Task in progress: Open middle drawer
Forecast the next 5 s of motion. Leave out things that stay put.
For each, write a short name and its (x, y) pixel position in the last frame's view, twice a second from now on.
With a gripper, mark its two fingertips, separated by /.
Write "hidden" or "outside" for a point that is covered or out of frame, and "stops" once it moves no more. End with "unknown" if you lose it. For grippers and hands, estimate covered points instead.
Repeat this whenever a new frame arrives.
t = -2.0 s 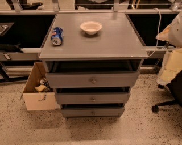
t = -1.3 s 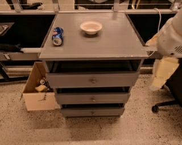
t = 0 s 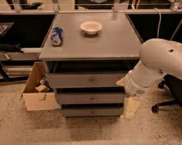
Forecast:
robot gripper: (117, 83)/(127, 119) (115, 92)/(123, 124) (111, 106)/(119, 133) (110, 106)/(116, 131) (109, 108)/(115, 133) (110, 103)/(116, 128) (109, 96)/(115, 122) (107, 92)/(111, 118) (105, 90)/(109, 116) (103, 90)/(106, 114) (100, 89)/(104, 113)

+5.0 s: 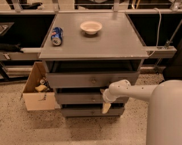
gray wooden drawer with knob: (93, 95) (93, 96) (93, 96) (93, 98) (93, 99) (93, 100) (93, 100) (93, 100) (93, 100) (93, 101) (93, 102)
robot gripper: (100, 89)/(104, 113) (99, 91)/(102, 113) (99, 91)/(101, 110) (100, 95)/(102, 106) (100, 97)/(102, 104) (100, 98)/(102, 104) (100, 98)/(102, 104) (101, 93)/(105, 114) (102, 93)/(106, 117) (102, 96)/(107, 117) (104, 100)/(106, 117)

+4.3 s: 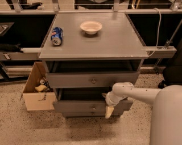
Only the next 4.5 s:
gray wooden drawer with knob: (93, 100) (93, 102) (93, 103) (93, 105) (93, 106) (93, 108) stops
robot gripper: (102, 94)/(107, 118) (103, 99)/(106, 117) (104, 103)/(106, 116) (105, 107)/(106, 115) (105, 110)/(107, 118) (105, 113)/(106, 120) (105, 114)/(106, 121) (105, 114)/(106, 121) (105, 115)/(106, 125) (104, 110)/(110, 133)

